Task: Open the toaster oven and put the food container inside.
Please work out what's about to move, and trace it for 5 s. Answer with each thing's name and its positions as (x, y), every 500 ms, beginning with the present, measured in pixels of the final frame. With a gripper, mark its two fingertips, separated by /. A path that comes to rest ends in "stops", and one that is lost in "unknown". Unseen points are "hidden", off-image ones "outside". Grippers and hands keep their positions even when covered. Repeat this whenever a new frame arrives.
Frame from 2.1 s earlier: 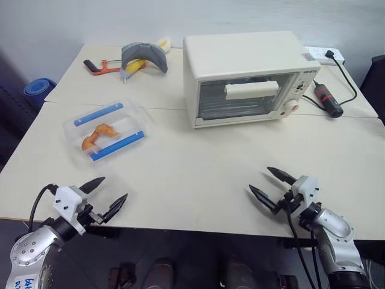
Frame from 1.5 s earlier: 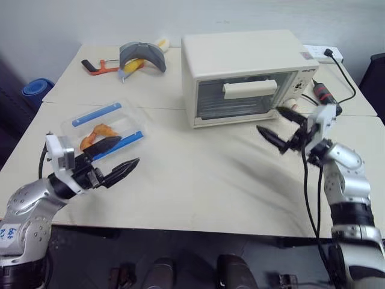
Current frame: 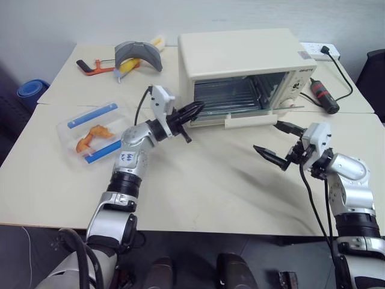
clear food container with blue clips: (100, 132) (108, 131) (108, 131) (108, 131) (103, 132) (97, 134) (100, 126) (182, 141) (229, 126) (232, 137) (232, 145)
glass toaster oven door with white handle: (242, 116) (251, 133) (245, 141) (247, 141) (242, 141) (237, 141) (240, 141) (245, 141) stops
left gripper: (203, 102)/(205, 105) (209, 126)/(209, 129) (160, 155)/(167, 157) (41, 178)/(67, 182) (63, 135)/(63, 140) (79, 143)/(78, 146) (73, 135)/(72, 138) (151, 136)/(150, 139) (190, 129)/(190, 132) (196, 122)/(196, 126) (193, 121)/(193, 125)
right gripper: (253, 146)/(272, 122) (311, 175)/(338, 159) (285, 178)/(307, 154) (245, 179)/(256, 150) (241, 175)/(254, 143) (241, 182)/(254, 149) (248, 176)/(266, 144) (273, 182)/(295, 155) (279, 184)/(306, 160) (279, 180)/(307, 157) (274, 180)/(298, 160)

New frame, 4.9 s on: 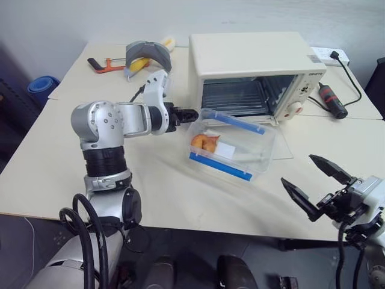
clear food container with blue clips: (231, 145) (235, 145) (238, 135) (239, 115) (236, 102) (232, 98) stops
glass toaster oven door with white handle: (245, 143) (248, 144) (247, 143) (244, 142) (240, 142) (238, 142) (237, 142) (236, 142) (237, 142) (239, 138) (238, 96)
left gripper: (198, 113)/(198, 117) (173, 157)/(172, 160) (191, 166)/(191, 169) (213, 139)/(213, 141) (213, 120)/(214, 122) (216, 114)/(218, 117) (216, 109)/(217, 111) (210, 120)/(212, 122) (147, 151)/(153, 176) (155, 140)/(164, 165) (153, 108)/(164, 130)
right gripper: (281, 178)/(309, 155) (247, 189)/(255, 181) (241, 169)/(241, 167) (249, 135)/(250, 133) (245, 119)/(246, 116) (239, 112)/(240, 110) (235, 105)/(236, 102) (244, 122)/(245, 120) (297, 149)/(298, 147) (274, 149)/(275, 147) (291, 87)/(292, 84)

